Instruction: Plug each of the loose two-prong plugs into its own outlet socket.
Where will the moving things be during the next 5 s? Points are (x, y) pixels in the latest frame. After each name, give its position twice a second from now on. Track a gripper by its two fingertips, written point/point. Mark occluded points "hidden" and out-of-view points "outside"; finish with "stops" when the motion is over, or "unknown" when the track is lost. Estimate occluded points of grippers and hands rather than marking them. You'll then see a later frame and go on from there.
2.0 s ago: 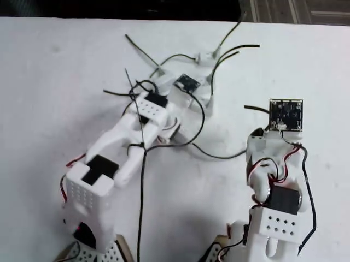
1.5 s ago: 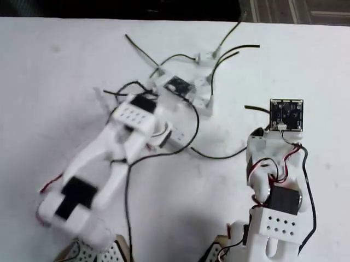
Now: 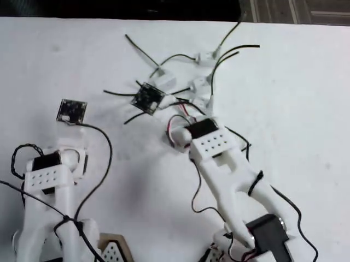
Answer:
white two-prong plug with black cord: (182, 126) (175, 122) (169, 121) (168, 123) (167, 132) (166, 140) (166, 162) (163, 175) (169, 175) (171, 177) (171, 181)
white outlet socket with black cord: (177, 139) (177, 139) (177, 139) (177, 139) (181, 141) (184, 143) (186, 144) stops
left gripper: (72, 154)/(81, 156) (72, 154)/(81, 156) (72, 154)/(81, 156) (72, 154)/(81, 156) (72, 154)/(81, 156) (72, 154)/(81, 156) (66, 157)/(75, 158) (62, 158)/(71, 159) stops
right gripper: (173, 133)/(184, 123) (165, 133)/(176, 120) (163, 134)/(172, 118) (162, 135)/(172, 120) (163, 138)/(173, 124) (163, 142)/(174, 128) (161, 158)/(172, 148) (155, 171)/(167, 162) (161, 170)/(174, 162) (164, 173)/(177, 165) (166, 177)/(178, 169)

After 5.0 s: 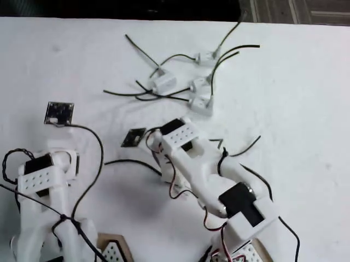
white two-prong plug with black cord: (171, 181) (171, 181) (171, 181) (170, 181) (170, 181) (170, 181) (168, 183) (166, 186) (167, 182) (168, 178) (170, 173)
left gripper: (62, 158)/(71, 159) (62, 158)/(71, 159) (62, 158)/(71, 159) (62, 158)/(71, 159) (62, 158)/(71, 159) (62, 158)/(71, 159) (62, 158)/(71, 159) (62, 158)/(71, 159) (72, 160)/(81, 161) (85, 162)/(93, 164) (97, 164)/(106, 168)
right gripper: (166, 177)/(178, 169) (165, 176)/(177, 168) (165, 182)/(178, 174) (157, 192)/(171, 184) (162, 186)/(175, 178) (162, 184)/(175, 177) (159, 188)/(172, 181) (161, 190)/(174, 182) (161, 186)/(175, 177) (161, 179)/(177, 172) (162, 173)/(178, 166)

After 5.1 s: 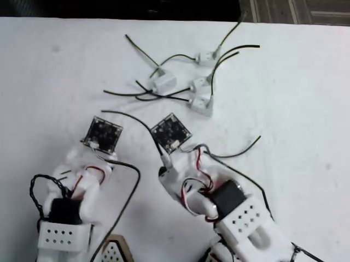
white two-prong plug with black cord: (171, 172) (193, 164) (202, 167) (202, 170) (202, 170) (202, 170) (202, 170) (199, 172) (196, 173) (204, 183) (207, 187)
left gripper: (100, 165)/(108, 168) (92, 164)/(101, 166) stops
right gripper: (162, 172)/(178, 165) (186, 166)/(201, 161) (196, 163)/(211, 159) (197, 168)/(212, 164) (196, 170)/(211, 166) (196, 171)/(210, 167) (197, 172)/(210, 168) (194, 174)/(208, 170) (191, 176)/(205, 173) (200, 188)/(212, 182) (201, 192)/(214, 185)

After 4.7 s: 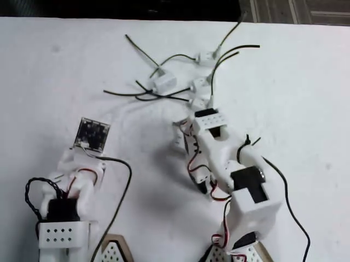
white two-prong plug with black cord: (207, 187) (207, 188) (218, 175) (230, 162) (246, 154) (267, 156) (273, 156) (273, 156) (276, 156) stops
white outlet socket with black cord: (185, 145) (185, 145) (185, 145) (185, 145) (185, 145) (185, 145) (186, 146) (189, 155) (193, 160) stops
left gripper: (90, 164)/(98, 166) (90, 164)/(98, 166) (94, 159)/(102, 162) (98, 155)/(107, 159) (113, 142)/(121, 147) (147, 122)/(155, 128) (168, 126)/(176, 131) (170, 141)/(178, 146) (170, 148)/(177, 155) (173, 148)/(177, 163) (181, 146)/(182, 172)
right gripper: (204, 192)/(215, 185) (200, 193)/(213, 185) (208, 179)/(224, 173) (218, 165)/(235, 160) (229, 156)/(250, 153) (240, 156)/(267, 156) (247, 156)/(273, 157) (247, 156)/(273, 157) (250, 156)/(276, 158) stops

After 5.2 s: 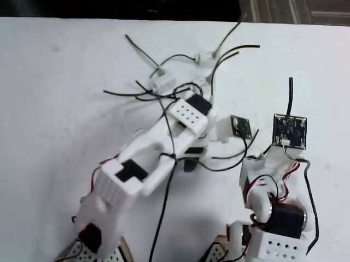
white two-prong plug with black cord: (278, 156) (278, 156) (278, 156) (273, 155) (268, 153) (274, 153) (276, 153) (255, 158) (230, 164) (204, 171) (194, 177)
white outlet socket with black cord: (195, 156) (195, 149) (195, 142) (191, 147) (186, 155) (185, 156) (196, 169) (201, 172) (204, 171) stops
left gripper: (188, 146)/(188, 171) (185, 148)/(187, 169) (183, 151)/(187, 167) (166, 145)/(172, 158) (147, 137)/(155, 147) (161, 141)/(169, 152) (180, 157)/(185, 168) (160, 163)/(166, 172) (131, 166)/(139, 173) (103, 169)/(112, 173) (97, 171)/(107, 175)
right gripper: (252, 156)/(278, 158) (252, 156)/(278, 158) (252, 156)/(278, 158) (249, 154)/(274, 156) (245, 152)/(269, 154) (250, 152)/(275, 154) (253, 152)/(277, 154) (235, 157)/(258, 158) (212, 163)/(234, 162) (190, 169)/(210, 167) (182, 166)/(202, 172)

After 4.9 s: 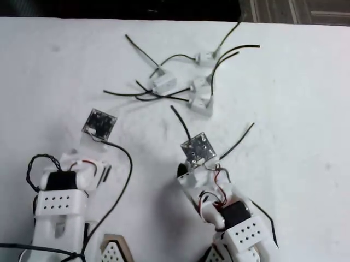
white two-prong plug with black cord: (194, 176) (195, 179) (195, 182) (195, 183) (197, 180) (196, 178) (191, 171) (175, 148) (172, 141) stops
white outlet socket with black cord: (205, 170) (205, 173) (203, 175) (204, 175) (206, 175) (206, 173) (203, 167) (189, 148) (186, 142) stops
left gripper: (97, 171)/(107, 175) (98, 172)/(107, 176) (98, 172)/(107, 176) (98, 172)/(107, 176) (98, 172)/(107, 176) (98, 172)/(107, 176) (98, 172)/(107, 176) (97, 172)/(106, 176) (93, 171)/(102, 174) (91, 174)/(100, 176) (91, 178)/(100, 181)
right gripper: (182, 165)/(202, 172) (183, 170)/(202, 175) (184, 177)/(201, 177) (185, 183)/(201, 177) (189, 181)/(204, 175) (189, 181)/(203, 173) (186, 177)/(199, 169) (175, 162)/(190, 154) (185, 156)/(206, 154) (201, 160)/(222, 161) (208, 172)/(227, 172)

